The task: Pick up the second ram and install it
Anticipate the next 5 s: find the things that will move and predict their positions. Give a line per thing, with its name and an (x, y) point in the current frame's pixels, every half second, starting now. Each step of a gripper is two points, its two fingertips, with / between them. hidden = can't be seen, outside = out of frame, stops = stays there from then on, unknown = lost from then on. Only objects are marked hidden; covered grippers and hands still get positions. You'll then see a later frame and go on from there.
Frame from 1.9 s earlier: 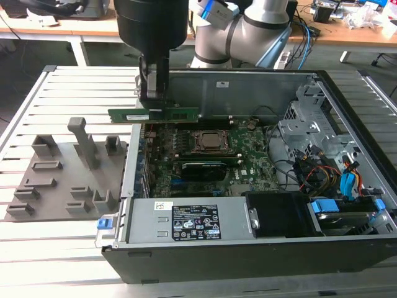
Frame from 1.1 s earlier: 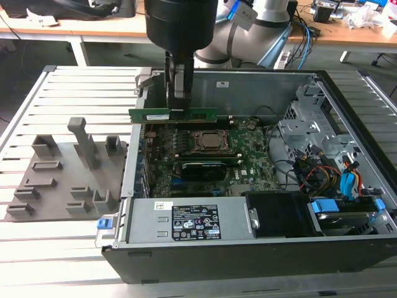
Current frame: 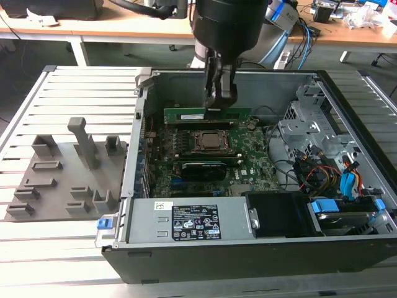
green RAM stick: (207, 115) (223, 115) (234, 115) (234, 114) (234, 113) stops
gripper: (210, 123)/(210, 125) (228, 122)/(228, 124) (234, 122)/(234, 124) (234, 122)/(235, 124) (234, 119)/(234, 121) (232, 114)/(233, 115) (232, 115)/(232, 116) stops

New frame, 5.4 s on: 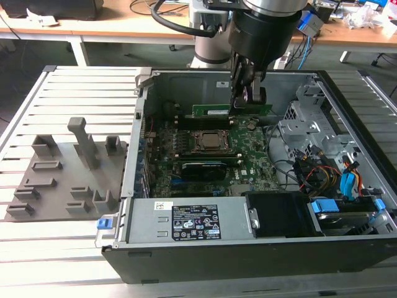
green RAM stick: (232, 111) (231, 115) (230, 118) (229, 122) (228, 124) (227, 127) (226, 129) (225, 131) (225, 133) stops
gripper: (232, 118)/(232, 120) (231, 121)/(231, 123) (230, 125)/(231, 127) (230, 129)/(230, 130) (229, 131)/(230, 132) (229, 133)/(229, 135) (228, 135)/(229, 137) (228, 137)/(228, 139) (228, 139)/(228, 140) stops

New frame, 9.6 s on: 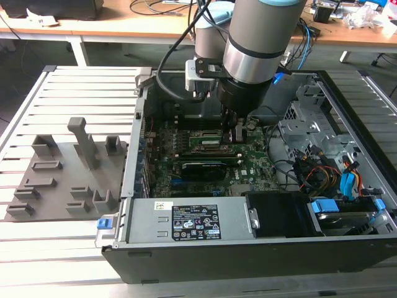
green RAM stick: (220, 142) (219, 136) (218, 135) (218, 137) (217, 138) (215, 141) (212, 143) (208, 145) (208, 147) (208, 148) (209, 150)
gripper: (223, 146)/(223, 148) (222, 140)/(222, 142) (221, 140)/(221, 142) (220, 142)/(221, 143) (220, 143)/(220, 145) (217, 147)/(217, 149) (216, 148)/(216, 149) (211, 150)/(211, 151) (210, 153)/(210, 154) stops

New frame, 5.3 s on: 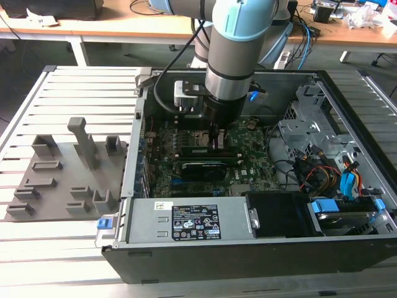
gripper: (211, 156)/(211, 157) (210, 156)/(210, 158) (210, 157)/(210, 158) (210, 157)/(210, 159) (210, 158)/(210, 160) (209, 159)/(209, 160) (209, 160)/(209, 161) (209, 154)/(210, 158) (210, 145)/(210, 146) (210, 145)/(210, 145) (227, 146)/(227, 146)

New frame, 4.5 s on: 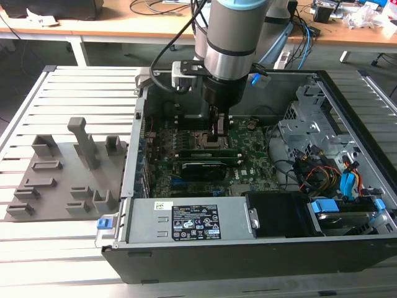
gripper: (210, 145)/(210, 145) (227, 146)/(227, 146) (233, 148)/(233, 149) (233, 154)/(233, 154) (232, 154)/(232, 155) (220, 154)/(220, 155) (207, 155)/(207, 155) (198, 156)/(198, 156) (202, 156)/(202, 157) (208, 147)/(208, 147) (208, 140)/(208, 140)

